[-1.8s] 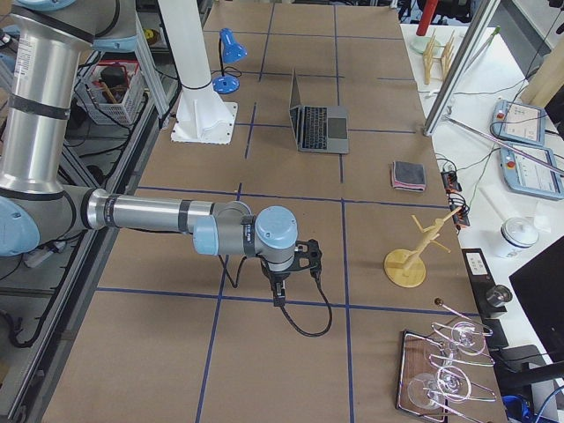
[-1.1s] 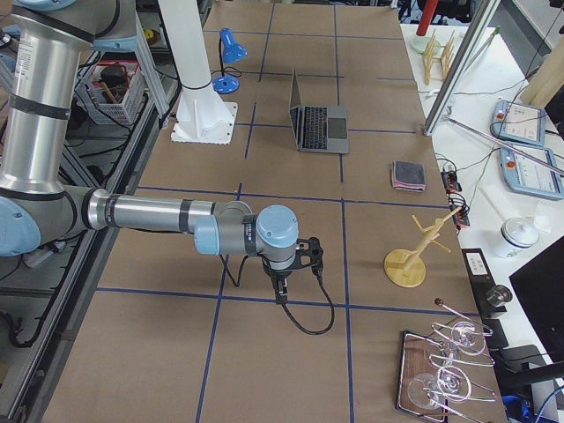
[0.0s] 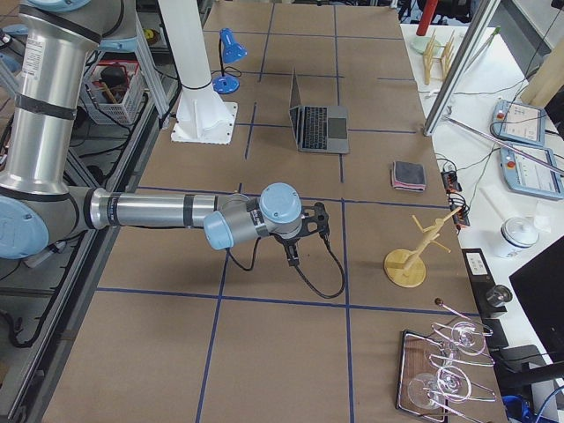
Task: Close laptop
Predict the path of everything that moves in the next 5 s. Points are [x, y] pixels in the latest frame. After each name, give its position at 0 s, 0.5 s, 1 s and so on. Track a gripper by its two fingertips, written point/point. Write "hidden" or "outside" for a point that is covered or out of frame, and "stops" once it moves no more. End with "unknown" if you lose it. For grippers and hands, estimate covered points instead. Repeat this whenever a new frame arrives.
robot's left gripper: [323, 6]/[318, 12] [320, 24]/[315, 29] [309, 41]/[305, 43] [296, 55]/[291, 55] [284, 70]/[279, 69] [275, 82]/[273, 82] [276, 85]/[276, 85] [280, 85]/[280, 85] [281, 85]/[281, 85] [283, 85]/[283, 85] [288, 83]/[288, 83]
robot's right gripper: [288, 228]/[293, 256] [290, 193]/[293, 220] [282, 158]/[282, 183] [266, 137]/[267, 160] [260, 125]/[261, 145] [263, 119]/[263, 123] [268, 113]/[268, 113] [275, 112]/[275, 112] [279, 115]/[279, 115] [285, 118]/[285, 118] [288, 119]/[288, 120]

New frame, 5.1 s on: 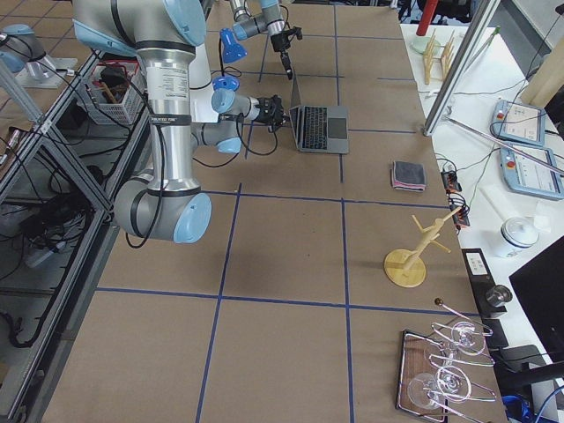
robot's left gripper: [290, 83]/[290, 83] [299, 84]/[299, 84] [305, 84]/[305, 84] [307, 86]/[307, 86] [309, 88]/[309, 88] [318, 92]/[318, 92] [325, 100]/[325, 100] [329, 109]/[329, 109] [330, 107]/[332, 109] [325, 97]/[328, 103] [316, 75]/[316, 85]
robot's right gripper: [288, 119]/[288, 120] [290, 118]/[290, 119] [297, 115]/[297, 115] [311, 113]/[311, 113] [319, 116]/[319, 117] [323, 119]/[323, 119] [328, 122]/[328, 122] [332, 136]/[332, 136] [332, 136]/[331, 139] [327, 130]/[322, 145] [322, 135]/[319, 151]

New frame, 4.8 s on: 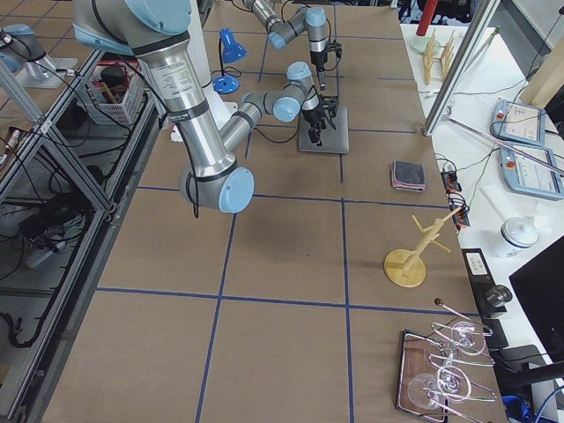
robot's left gripper: [318, 84]/[320, 93] [316, 57]/[313, 67] [317, 29]/[313, 38] [317, 5]/[313, 14] outside/[307, 4] outside/[298, 4] stops
robot's right gripper: [323, 130]/[319, 146] [320, 148]/[320, 166] [314, 183]/[319, 204] [297, 227]/[304, 253] [277, 255]/[280, 284] [273, 264]/[273, 295] stops

